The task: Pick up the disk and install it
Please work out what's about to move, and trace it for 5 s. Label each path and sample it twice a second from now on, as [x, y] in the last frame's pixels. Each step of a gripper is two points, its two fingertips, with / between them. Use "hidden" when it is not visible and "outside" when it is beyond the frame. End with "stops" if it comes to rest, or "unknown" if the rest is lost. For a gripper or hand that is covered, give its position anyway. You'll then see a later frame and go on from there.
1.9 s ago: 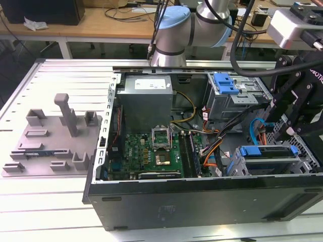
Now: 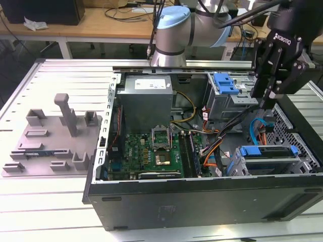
gripper: [257, 96]/[267, 106] [264, 99]/[275, 109] [269, 99]/[279, 108] [271, 99]/[279, 109] [271, 101]/[280, 109] [271, 99]/[280, 107] [274, 99]/[282, 107] [276, 102]/[285, 109] [278, 103]/[287, 109] [278, 105]/[287, 111] [274, 107]/[281, 112]

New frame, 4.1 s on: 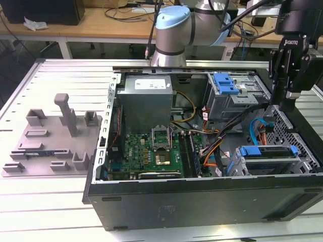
gripper: [279, 103]/[288, 109] [278, 107]/[286, 112] [272, 106]/[280, 112] [269, 110]/[276, 116] [269, 113]/[274, 117] [272, 113]/[277, 117] [270, 115]/[275, 119] [270, 115]/[275, 119] [270, 116]/[275, 120] [270, 117]/[275, 121] [271, 119]/[273, 121]

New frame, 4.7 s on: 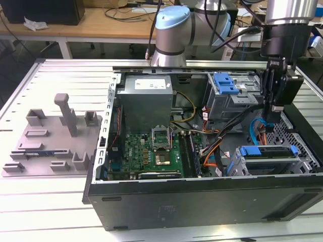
gripper: [270, 117]/[275, 121] [272, 120]/[273, 121] [272, 120]/[273, 121] [274, 121]/[276, 122] [273, 120]/[274, 122] [274, 118]/[275, 120] [274, 120]/[275, 121] [276, 121]/[277, 123] [277, 122]/[278, 123] [279, 125]/[281, 127] [282, 129]/[283, 131]

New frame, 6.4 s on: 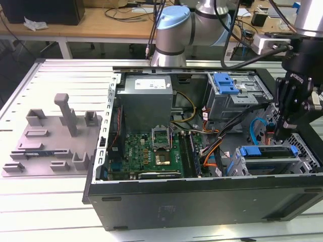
gripper: [283, 133]/[284, 135] [283, 134]/[284, 136] [281, 131]/[283, 134] [283, 133]/[285, 136] [284, 135]/[286, 137] stops

